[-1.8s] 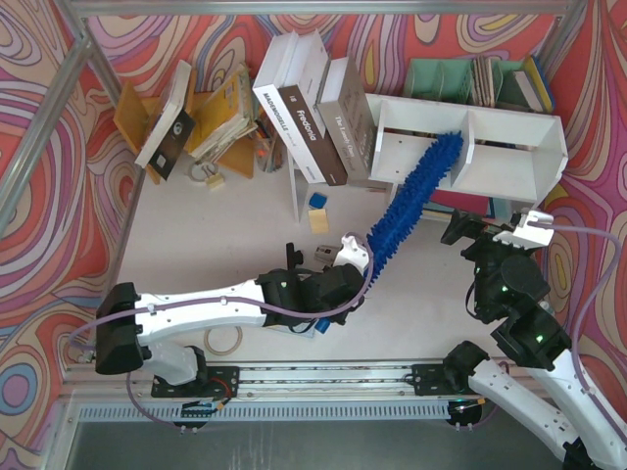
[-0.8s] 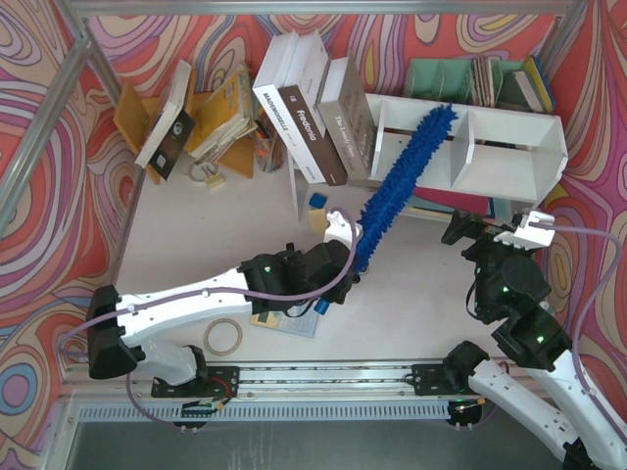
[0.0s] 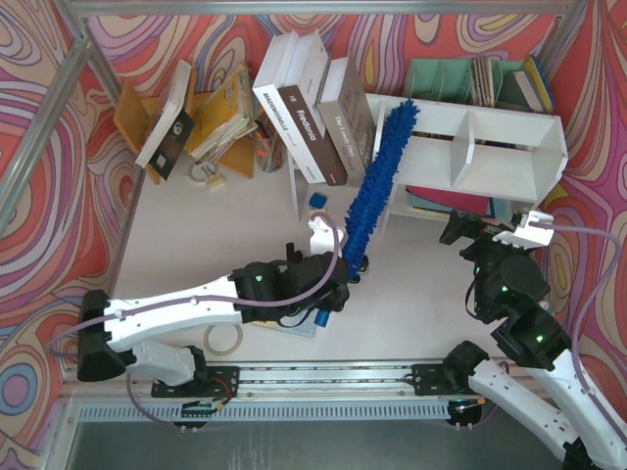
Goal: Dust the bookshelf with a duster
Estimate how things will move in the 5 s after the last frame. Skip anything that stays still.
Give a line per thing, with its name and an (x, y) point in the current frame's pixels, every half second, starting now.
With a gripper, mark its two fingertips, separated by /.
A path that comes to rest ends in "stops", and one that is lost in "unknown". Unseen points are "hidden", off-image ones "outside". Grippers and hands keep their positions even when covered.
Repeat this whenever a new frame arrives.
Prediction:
blue microfiber duster: (370, 202) (393, 213) (403, 216) (378, 214) (400, 217) (390, 240) (378, 239) (397, 211) (391, 209) (375, 217) (386, 219)
robot's left gripper: (339, 291)/(349, 293) (355, 298)/(364, 302) (357, 299)/(366, 304) (335, 295)/(345, 299) (361, 301)/(370, 307) (336, 318)/(344, 325) (312, 319)/(321, 325) (344, 292)/(355, 297) (337, 291)/(347, 295) (334, 302)/(344, 306) (337, 299)/(348, 303)

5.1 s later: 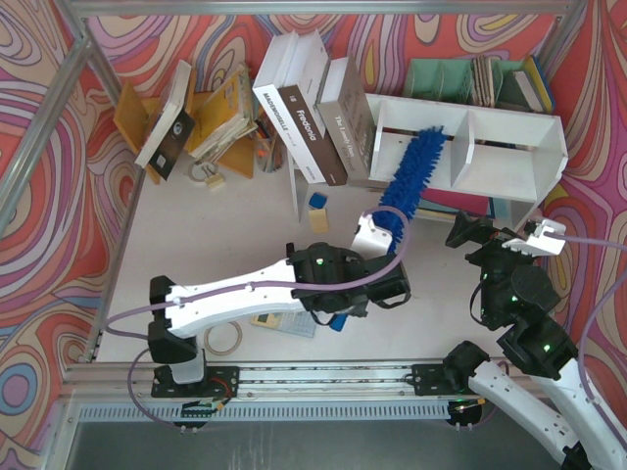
blue microfiber duster: (391, 218) (399, 219) (371, 214) (375, 213) (379, 212) (380, 210) (374, 208) (383, 206) (382, 194) (380, 201) (380, 200)
robot's left gripper: (347, 296)/(358, 300) (348, 295)/(358, 300) (329, 291)/(340, 295) (355, 290)/(366, 295) (328, 284)/(339, 289) (351, 291)/(361, 296) (322, 282)/(332, 286) (344, 282)/(355, 287) (334, 274)/(345, 279) (334, 282)/(345, 286) (331, 278)/(341, 282)

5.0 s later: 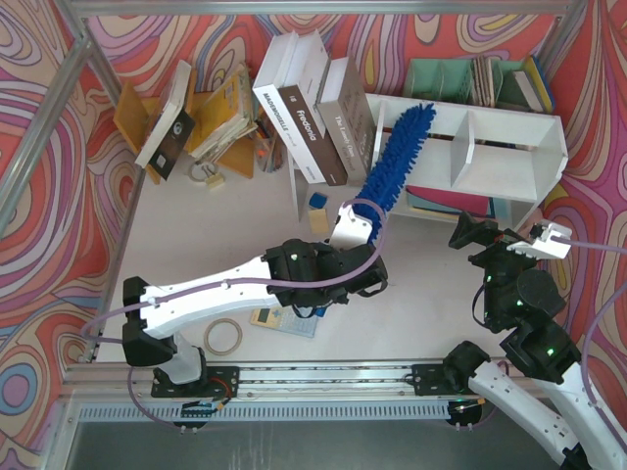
blue microfiber duster: (380, 200) (378, 207) (370, 193) (407, 166) (437, 132) (461, 156) (487, 178) (487, 176) (486, 171) (505, 184) (512, 203)
robot's left gripper: (330, 279)/(341, 283) (330, 280)/(340, 284) (321, 272)/(332, 276) (347, 259)/(358, 264) (381, 215)/(392, 220) (393, 229)/(402, 235) (407, 249)/(416, 256) (400, 239)/(409, 246) (408, 239)/(417, 246) (424, 250)/(432, 258) (413, 275)/(420, 283)
robot's right gripper: (466, 213)/(505, 227) (466, 213)/(505, 227) (466, 213)/(505, 227) (481, 193)/(520, 210) (518, 159)/(558, 185) (522, 152)/(565, 177) (529, 158)/(571, 183) (535, 162)/(576, 187) (542, 172)/(581, 197) (541, 175)/(581, 201) (539, 176)/(579, 202)

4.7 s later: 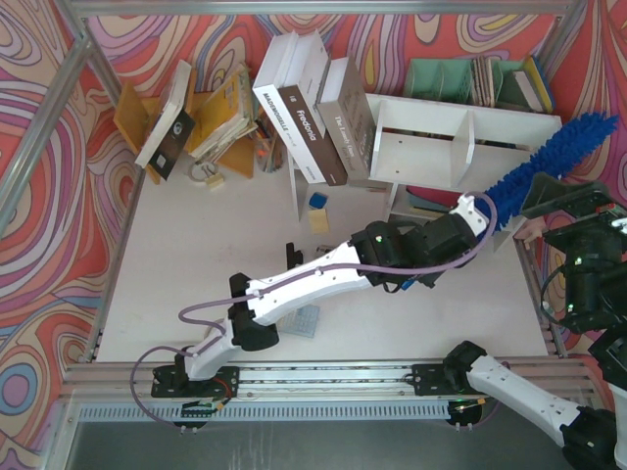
blue microfiber duster: (518, 195) (508, 210) (488, 216) (471, 224) (462, 229) (484, 193) (471, 210) (463, 214) (453, 216) (454, 214) (467, 220)
robot's left gripper: (428, 260)/(436, 268) (404, 276)/(412, 285) (407, 276)/(415, 284) (403, 284)/(411, 292) (391, 292)/(398, 299) (409, 265)/(418, 272) (401, 274)/(409, 281) (396, 273)/(404, 280) (389, 277)/(399, 283) (384, 283)/(393, 289) (404, 291)/(413, 298)
robot's right gripper: (541, 174)/(581, 200) (538, 177)/(578, 203) (540, 180)/(578, 206) (540, 182)/(578, 208) (538, 182)/(576, 209) (534, 183)/(573, 209) (529, 185)/(568, 211) (528, 186)/(566, 211) (531, 188)/(569, 214) stops

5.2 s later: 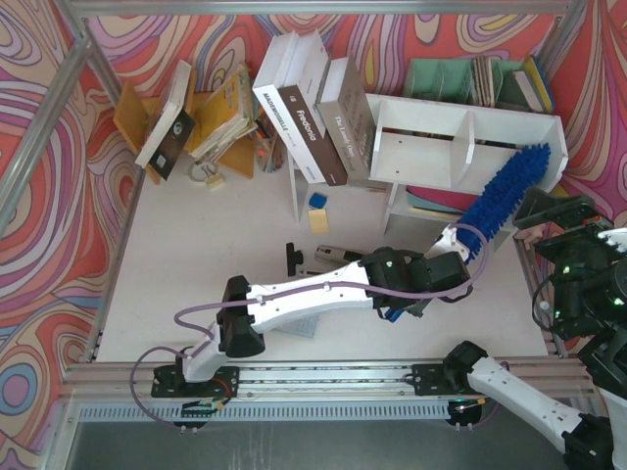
blue microfiber duster: (473, 226) (447, 221) (466, 221) (463, 238) (450, 237) (455, 229) (465, 227) (467, 217) (468, 208) (457, 217) (434, 227)
robot's left gripper: (409, 293)/(417, 301) (381, 285)/(389, 292) (400, 285)/(408, 292) (394, 298)/(402, 306) (370, 300)/(378, 309) (385, 291)/(393, 299) (398, 279)/(406, 287) (395, 271)/(404, 278) (405, 273)/(414, 280) (395, 283)/(403, 290) (369, 291)/(378, 298)
robot's right gripper: (533, 188)/(570, 214) (531, 188)/(568, 215) (529, 189)/(566, 215) (529, 189)/(566, 215) (525, 189)/(562, 215) stops

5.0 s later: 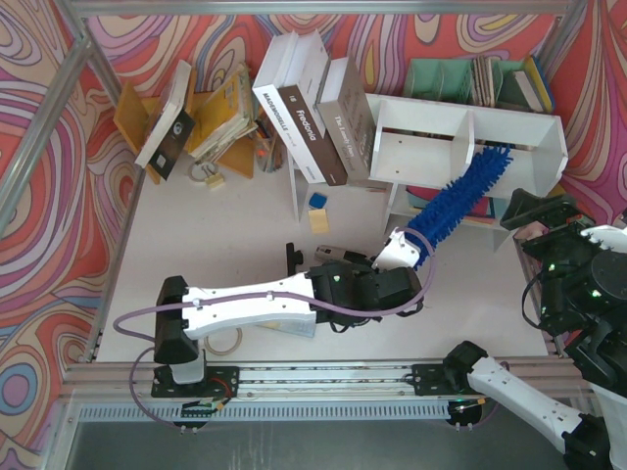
blue microfiber duster: (433, 227) (439, 219) (454, 216) (451, 215) (451, 233) (435, 259) (423, 273) (416, 262) (397, 244) (377, 236) (403, 234)
robot's left gripper: (369, 291)/(378, 298) (369, 290)/(378, 296) (403, 289)/(412, 295) (393, 294)/(403, 299) (405, 297)/(414, 304) (358, 314)/(365, 323) (338, 321)/(344, 330) (343, 308)/(350, 316) (346, 293)/(353, 300) (330, 289)/(339, 293) (359, 285)/(367, 290)
robot's right gripper: (521, 191)/(558, 216) (520, 191)/(558, 216) (518, 190)/(554, 215) (518, 190)/(555, 215) (519, 191)/(555, 216) (512, 186)/(550, 210) (479, 193)/(521, 211) (476, 200)/(520, 212) (466, 203)/(510, 213) (466, 203)/(510, 213) (472, 203)/(515, 215)

